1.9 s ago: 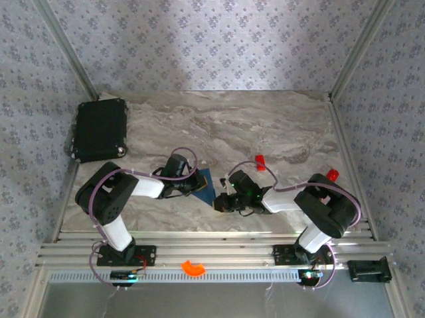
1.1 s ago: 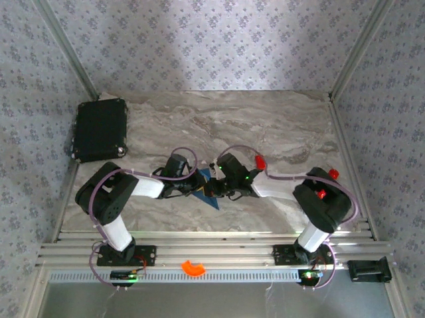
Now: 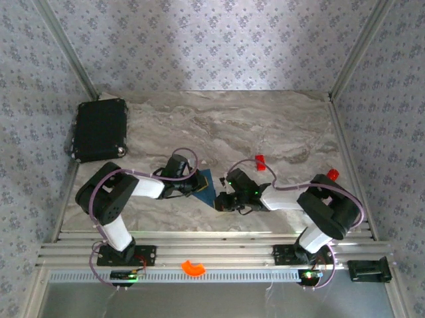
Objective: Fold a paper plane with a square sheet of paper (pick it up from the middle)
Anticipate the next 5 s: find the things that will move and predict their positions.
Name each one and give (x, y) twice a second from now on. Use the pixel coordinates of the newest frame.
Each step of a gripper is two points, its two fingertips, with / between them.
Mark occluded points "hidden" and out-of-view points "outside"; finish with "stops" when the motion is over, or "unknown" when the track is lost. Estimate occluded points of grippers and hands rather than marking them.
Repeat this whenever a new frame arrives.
blue folded paper: (203, 188) (203, 188) (203, 188) (203, 187) (206, 191) (206, 191) (206, 191) (206, 191) (208, 192) (210, 193) (211, 193)
robot's left gripper: (206, 184)/(206, 184) (206, 184)/(206, 184) (206, 183)/(206, 183) (205, 183)/(205, 183) (207, 183)/(207, 183) (205, 187)/(205, 187) (195, 176)/(195, 176) (188, 168)/(188, 168) (201, 180)/(201, 180) stops
robot's right gripper: (216, 206)/(216, 206) (222, 205)/(222, 205) (206, 190)/(206, 190) (209, 194)/(209, 194) (213, 199)/(213, 199) (213, 199)/(214, 199) (213, 199)/(214, 199) (214, 200)/(214, 200) (215, 200)/(215, 200) (206, 191)/(207, 191) (214, 201)/(214, 201)

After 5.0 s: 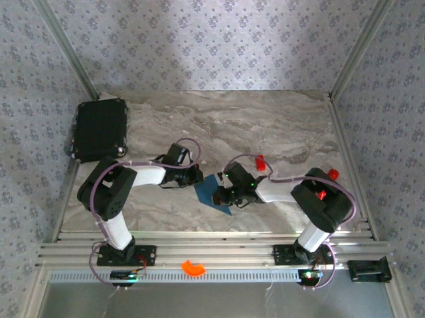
robot's left gripper: (202, 180)/(202, 180) (203, 180)/(203, 180) (203, 179)/(203, 179) (199, 171)/(202, 170) (208, 187)/(208, 187) (194, 176)/(194, 176) (200, 175)/(201, 175) (207, 185)/(207, 185) stops
robot's right gripper: (214, 202)/(214, 202) (225, 204)/(226, 205) (219, 200)/(220, 200) (217, 201)/(217, 201) (217, 201)/(217, 201) (216, 201)/(216, 201) (216, 201)/(216, 201) (216, 200)/(218, 201) (223, 201)/(228, 203) (223, 209)/(230, 213) (223, 214)/(230, 218)

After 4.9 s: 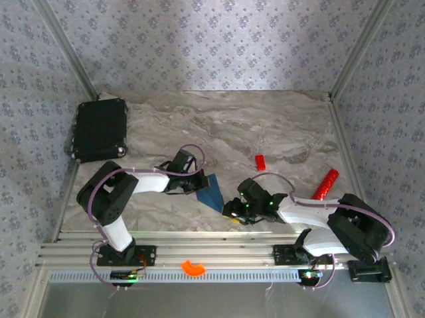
blue folded paper: (210, 193) (211, 193) (211, 192) (211, 192) (211, 190) (217, 179) (222, 174) (222, 179) (215, 184) (213, 185) (209, 186)
robot's left gripper: (208, 185)/(208, 185) (209, 186)/(209, 186) (210, 186)/(210, 186) (210, 186)/(210, 186) (208, 186)/(211, 184) (181, 172)/(190, 167) (165, 185)/(174, 178) (151, 194)/(160, 185) (156, 196)/(164, 187) (162, 195)/(169, 187) (166, 194)/(171, 188)
robot's right gripper: (224, 214)/(230, 218) (224, 214)/(230, 218) (221, 208)/(227, 211) (221, 203)/(224, 205) (224, 204)/(224, 204) (226, 190)/(226, 190) (236, 185)/(237, 185) (229, 193)/(229, 193) (204, 203)/(211, 200) (211, 184)/(216, 184) (207, 189)/(210, 190)

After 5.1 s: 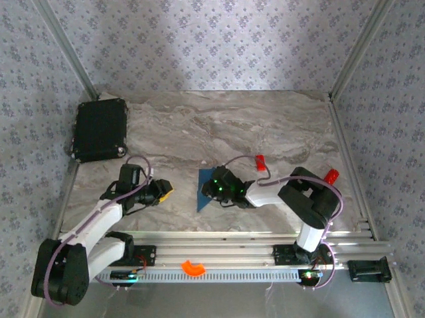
robot's left gripper: (168, 193)/(173, 188) (184, 183)/(185, 181) (197, 177)/(198, 176) (199, 182)/(199, 181) stops
robot's right gripper: (204, 189)/(207, 191) (212, 174)/(216, 175) (220, 177)/(224, 179) (217, 182)/(223, 186) (216, 184)/(222, 188) (213, 184)/(219, 188) (212, 178)/(216, 181) (212, 178)/(214, 180) stops

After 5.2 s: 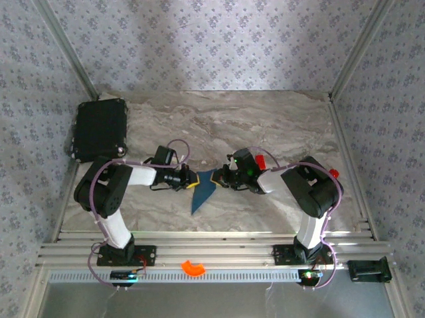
robot's left gripper: (198, 182)/(199, 182) (184, 177)/(192, 172) (173, 172)/(183, 166) (171, 170)/(181, 164) (168, 172)/(178, 166) (170, 177)/(181, 172) (180, 189)/(188, 188) (188, 193)/(198, 198) (195, 194)/(205, 202) (195, 194)/(201, 200) (195, 194)/(199, 198)

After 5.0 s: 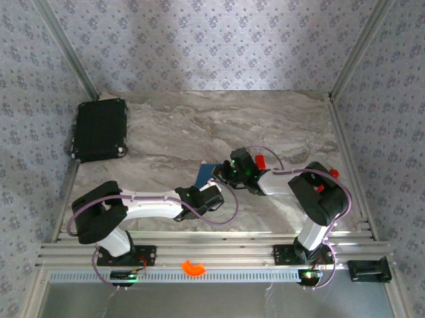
robot's left gripper: (195, 194)/(199, 198) (195, 193)/(198, 196) (195, 193)/(197, 195) (195, 194)/(195, 194) (193, 192)/(193, 192) (196, 195)/(197, 195) (200, 195)/(200, 195) (202, 196)/(202, 196) (205, 197)/(206, 197) stops
robot's right gripper: (214, 173)/(214, 173) (214, 173)/(214, 173) (213, 173)/(214, 173) (214, 171)/(217, 174) (232, 170)/(238, 174) (234, 173)/(240, 177) (229, 176)/(234, 179) (214, 181)/(215, 182) stops

